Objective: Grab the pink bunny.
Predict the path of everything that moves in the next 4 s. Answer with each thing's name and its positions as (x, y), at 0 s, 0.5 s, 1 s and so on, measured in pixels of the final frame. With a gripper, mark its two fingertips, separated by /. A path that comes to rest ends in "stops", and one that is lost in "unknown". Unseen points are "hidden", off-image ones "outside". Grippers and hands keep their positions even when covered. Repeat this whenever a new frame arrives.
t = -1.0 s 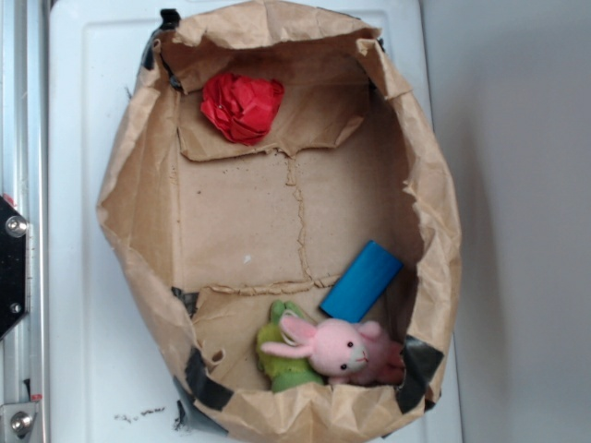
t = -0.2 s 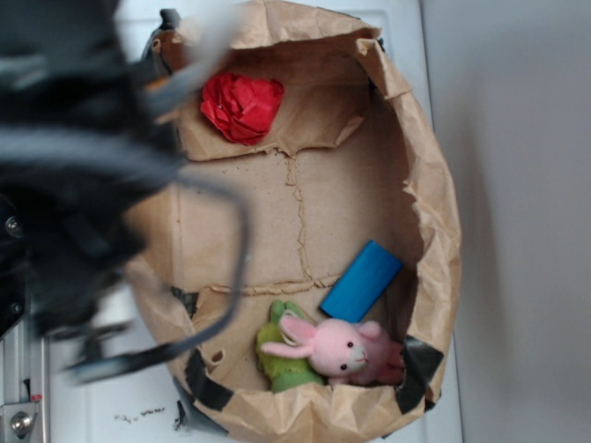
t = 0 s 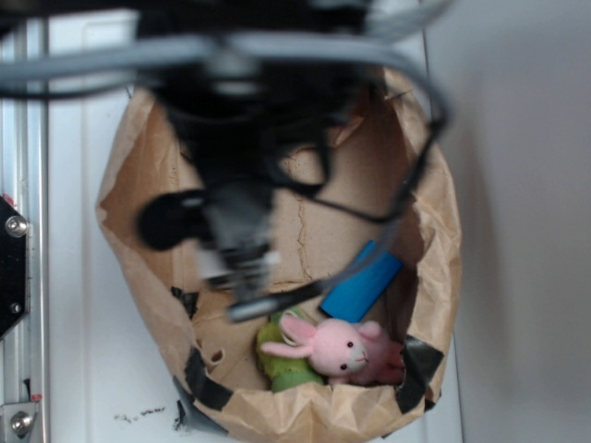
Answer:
pink plush bunny: (344, 352) (344, 352) (344, 352) (344, 352) (344, 352) hidden hidden hidden (379, 358)
black robot gripper: (240, 272)/(235, 180) (323, 265)/(320, 176) (316, 281)/(314, 194) (271, 328)/(270, 228) (226, 374)/(226, 263) (295, 389)/(298, 290) (342, 397)/(346, 309) (364, 391)/(365, 324) (379, 388)/(374, 332)

